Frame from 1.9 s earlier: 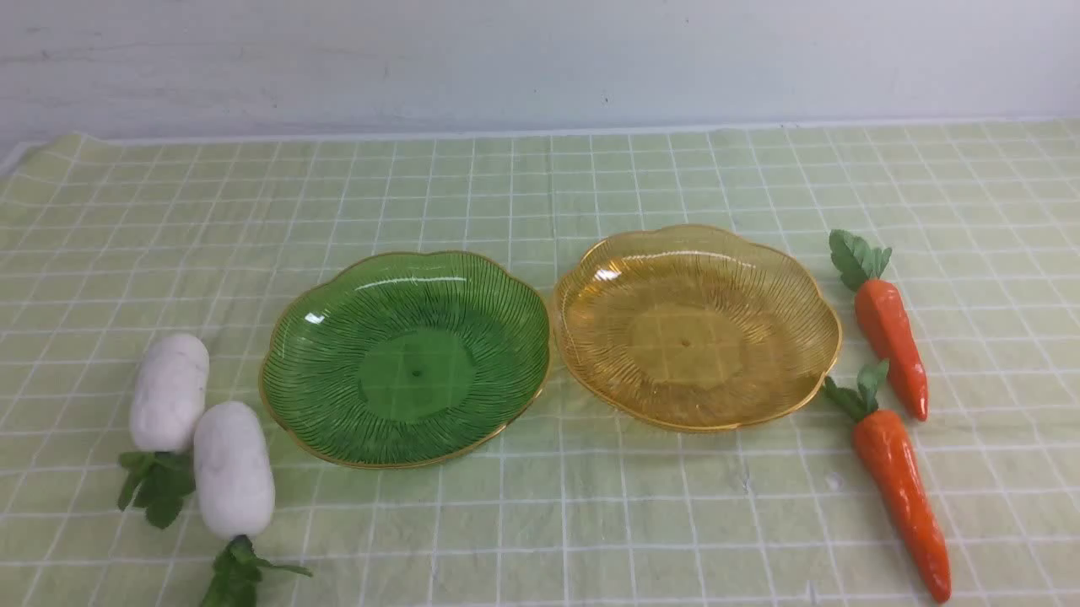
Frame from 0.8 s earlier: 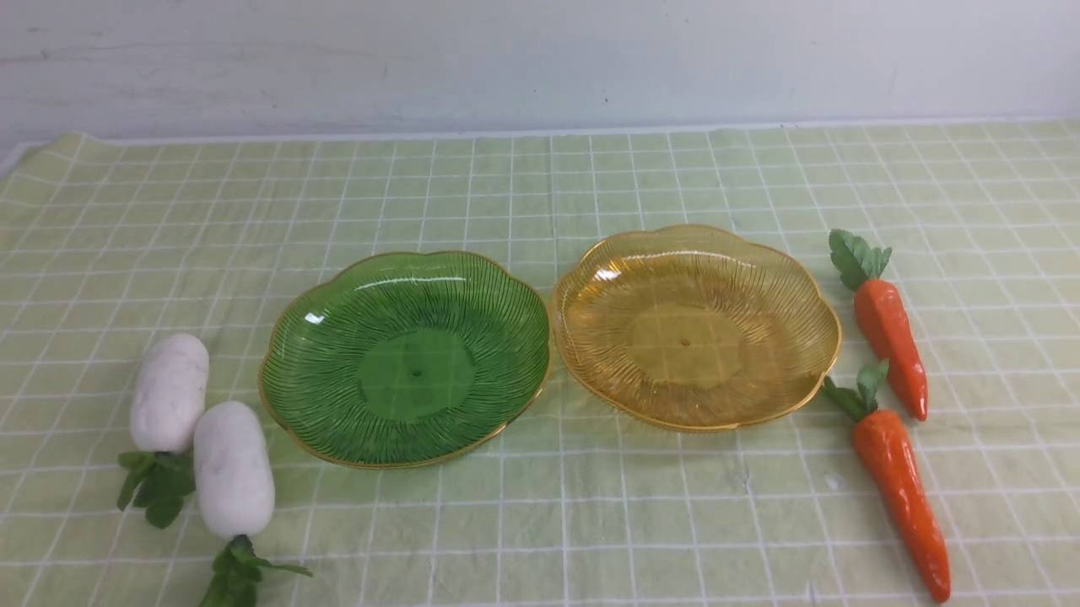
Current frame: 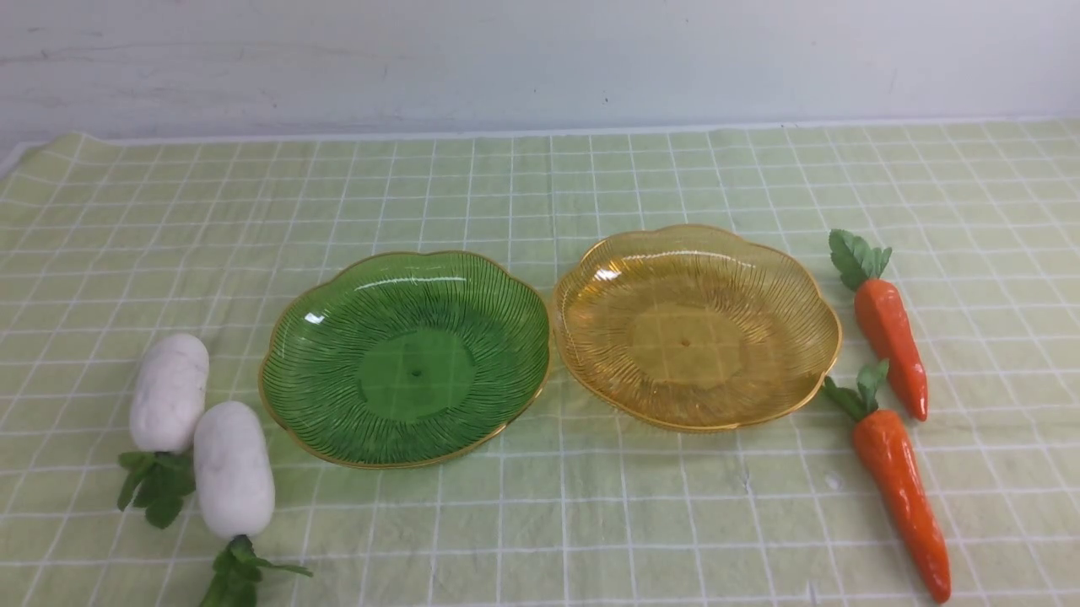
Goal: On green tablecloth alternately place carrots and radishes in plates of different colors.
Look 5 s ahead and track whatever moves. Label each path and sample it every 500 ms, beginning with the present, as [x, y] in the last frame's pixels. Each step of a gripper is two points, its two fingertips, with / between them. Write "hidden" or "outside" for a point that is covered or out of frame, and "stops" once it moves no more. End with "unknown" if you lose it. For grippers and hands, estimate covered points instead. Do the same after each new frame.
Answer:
larger orange carrot: [893, 479] [893, 479] [893, 479] [893, 479] [892, 478] [890, 473] [897, 468] [882, 424] [817, 321] [749, 278] [678, 325]
robot's left gripper: outside outside outside [176, 605]/[176, 605] outside outside outside outside outside outside outside
robot's right gripper: outside outside outside [1011, 480]/[1011, 480] [926, 495]/[931, 494] [909, 491]/[935, 488] [883, 517]/[929, 512] [919, 428]/[950, 427] [847, 328]/[874, 328] [757, 334]/[796, 324] [816, 294]/[881, 290]

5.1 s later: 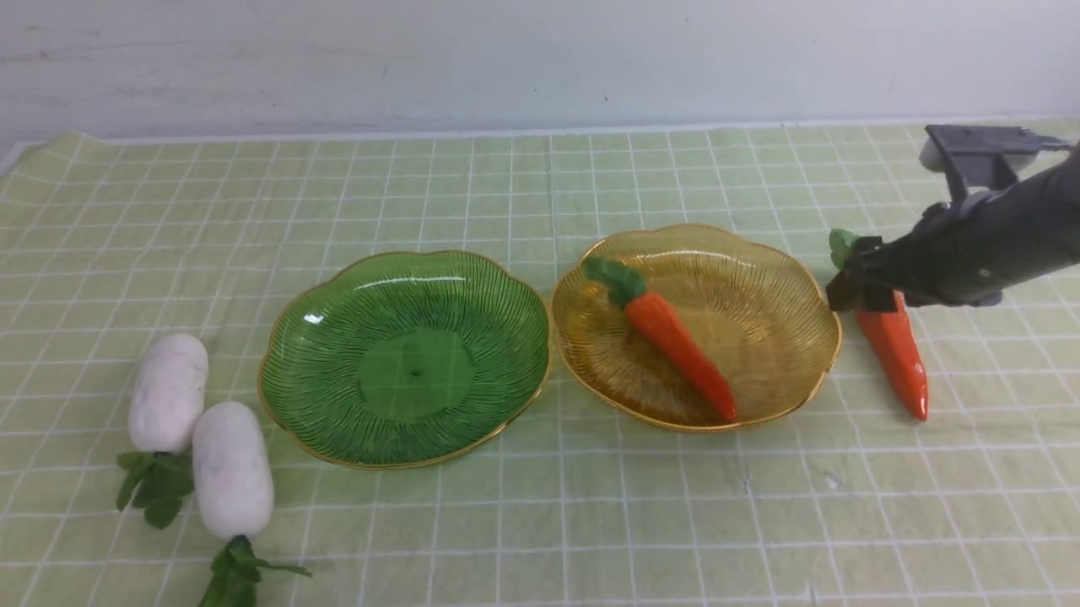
smaller orange carrot: [883, 320] [873, 280] [863, 240] [802, 260] [707, 320] stops
white radish: [236, 497] [236, 497] [236, 497] [236, 497] [236, 497] [236, 497] [233, 497] [224, 497] [225, 454] [233, 381] [330, 358]
robot's left gripper: outside outside outside outside outside [94, 540]/[152, 527] [124, 442]/[206, 432] [184, 504]/[258, 491] [165, 514]/[231, 507] [225, 379]/[287, 369] [289, 343]/[350, 329]
robot's right gripper: [845, 302]/[911, 296] [863, 373]/[924, 363] [897, 358]/[919, 353] [754, 335]/[775, 333] [734, 350]/[790, 343] [807, 297]/[827, 295] [933, 505]/[933, 505] [929, 494]/[929, 494] [927, 493]/[927, 493] [888, 452]/[888, 452] [877, 455]/[877, 455]

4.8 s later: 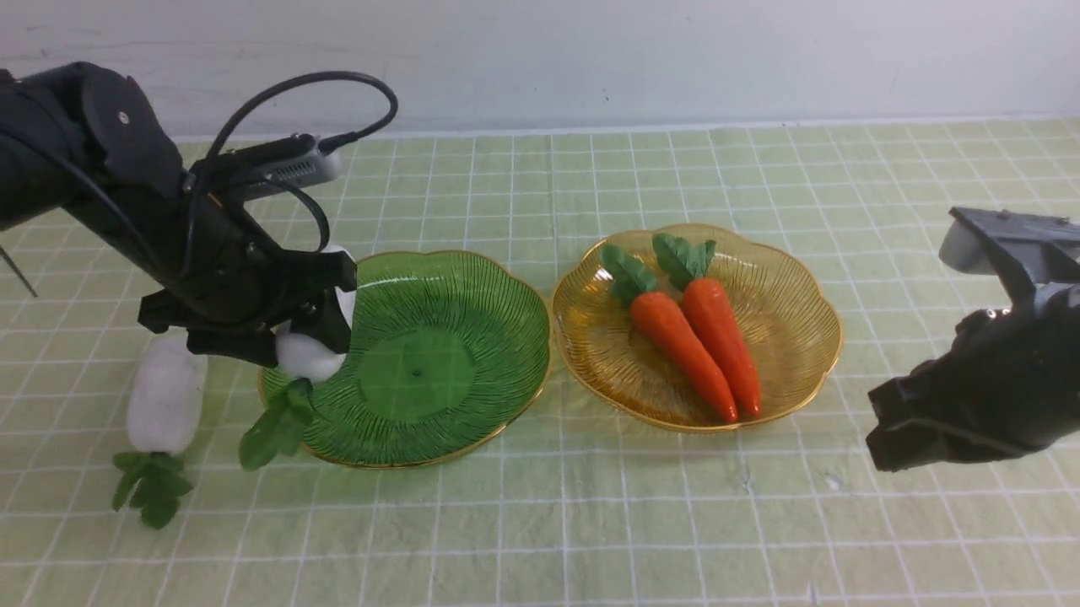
white radish: [309, 347] [363, 374] stops
white radish: [165, 422] [165, 422] [165, 422] [163, 419] [160, 417] [159, 416] [153, 417] [194, 361] [312, 292] [411, 327] [430, 336]
robot's left gripper: [285, 355]/[340, 344] [261, 297]/[334, 287] [74, 322]/[162, 332] [73, 348]/[155, 364] [121, 329]/[202, 339] [142, 330]/[221, 336] [124, 374]/[202, 376] [120, 334]/[184, 339] [370, 265]/[424, 256] [394, 303]/[447, 292] [398, 301]/[453, 289]
robot's right gripper: [881, 449]/[882, 449] [875, 458]/[875, 458] [875, 458]/[875, 458] [876, 458]/[876, 458] [880, 456]/[880, 456] [882, 456]/[882, 456] [882, 456]/[882, 456] [882, 455]/[882, 455] [869, 432]/[869, 432] [879, 482]/[879, 482] [940, 470]/[940, 470]

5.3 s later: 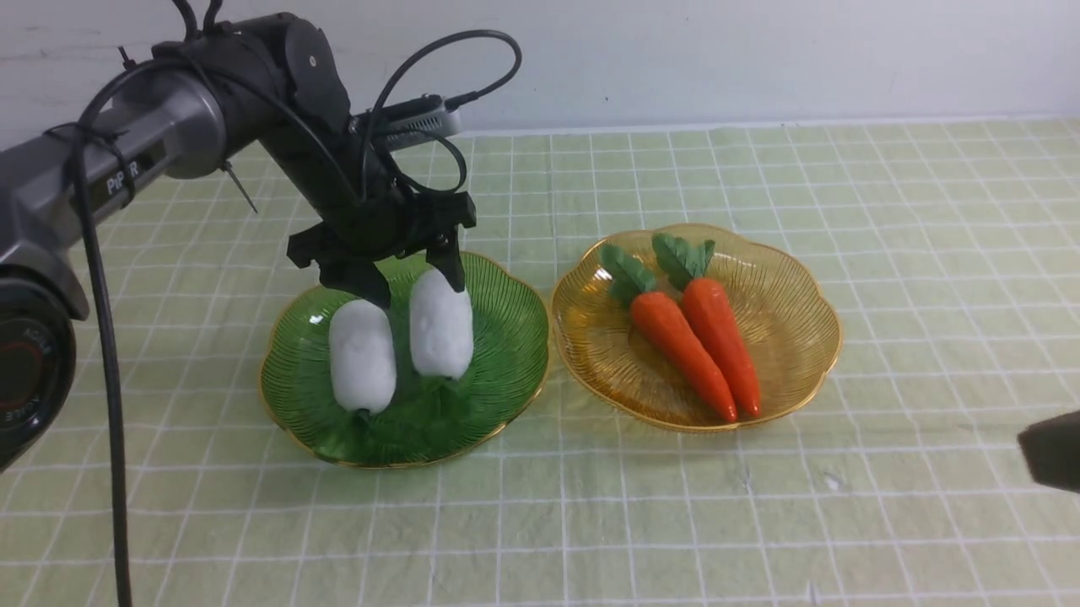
robot's left gripper: [395, 300]/[458, 287] [406, 297]/[439, 292] [421, 296]/[421, 296] [408, 296]/[408, 296] [384, 253]/[384, 253] [326, 104]/[326, 104] [246, 165]/[246, 165] [112, 172]/[112, 172] outside outside outside
robot's right gripper: [1042, 449]/[1042, 449] outside outside outside outside outside outside outside outside outside outside

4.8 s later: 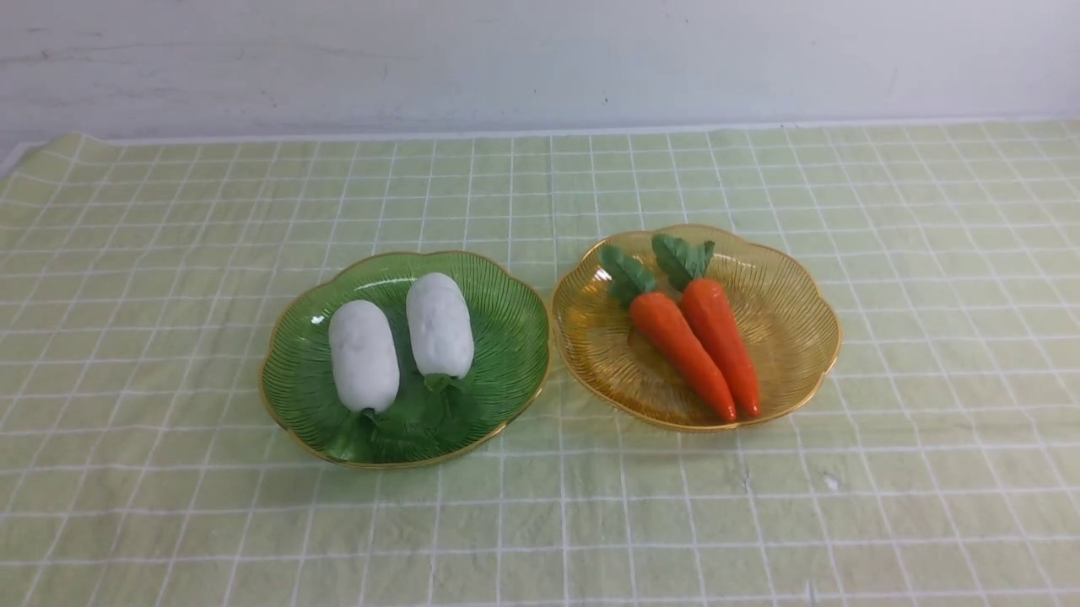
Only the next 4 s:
robot's left gripper: outside outside [59, 497]/[59, 497] [113, 565]/[113, 565] outside outside stops

